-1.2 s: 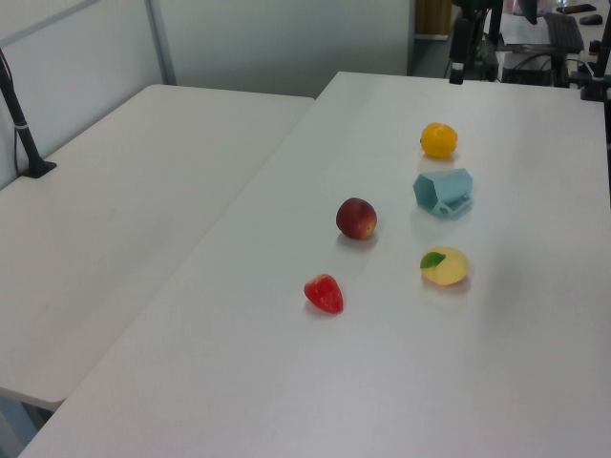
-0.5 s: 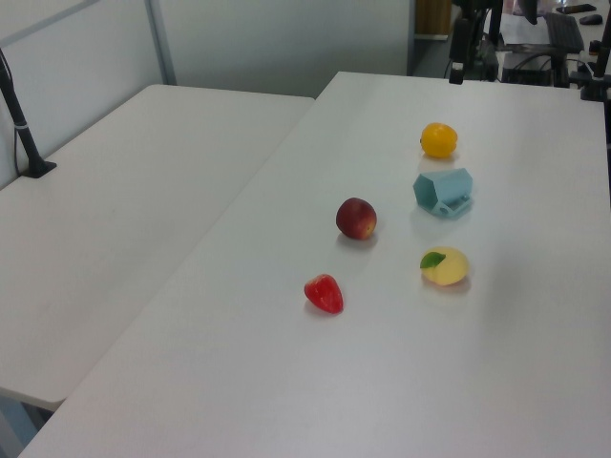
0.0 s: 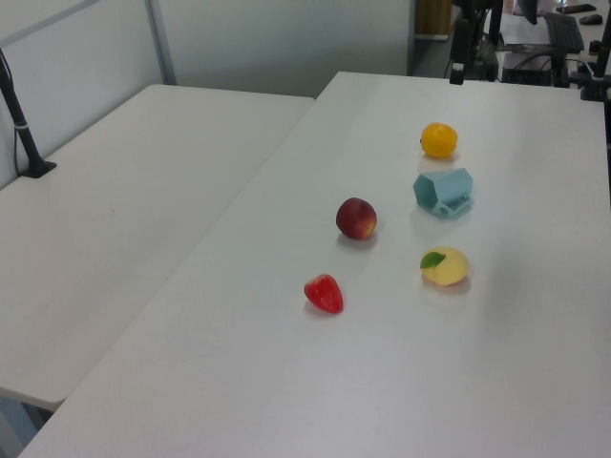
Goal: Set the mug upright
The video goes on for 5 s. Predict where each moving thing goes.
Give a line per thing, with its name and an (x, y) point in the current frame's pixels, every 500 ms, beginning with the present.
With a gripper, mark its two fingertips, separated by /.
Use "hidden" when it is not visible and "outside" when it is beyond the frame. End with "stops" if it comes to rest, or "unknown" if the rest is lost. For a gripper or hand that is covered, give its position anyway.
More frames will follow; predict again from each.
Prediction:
gripper: (468, 73)/(457, 88) (470, 71)/(456, 88) (468, 89)/(439, 112) (453, 136)/(418, 162) (438, 171)/(404, 196) (441, 170)/(408, 193) (453, 171)/(423, 197) (458, 173)/(445, 189) (452, 181)/(452, 181) (452, 179)/(452, 179) (451, 175)/(451, 175)

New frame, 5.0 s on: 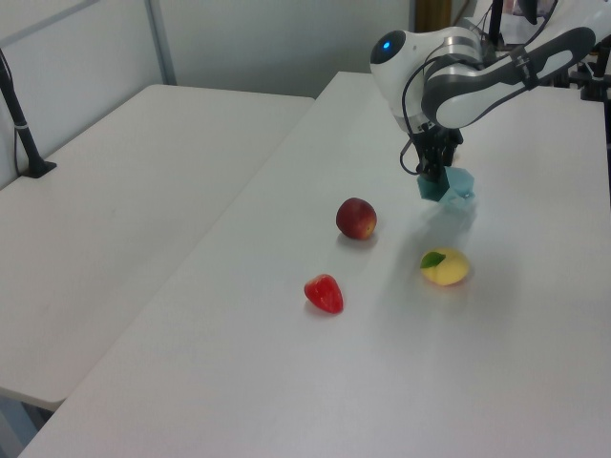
light blue hexagonal mug: (446, 186) (440, 182) (444, 168) (445, 175) (445, 189) (448, 195) stops
gripper: (451, 175)/(451, 175) (445, 176)/(445, 176) (440, 161)/(440, 161) (445, 166)/(445, 166) (439, 184)/(439, 184) (435, 185)/(443, 186) (426, 151)/(444, 153) (455, 84)/(462, 85) (496, 41)/(481, 47) (493, 46)/(481, 58) (465, 66)/(456, 81)

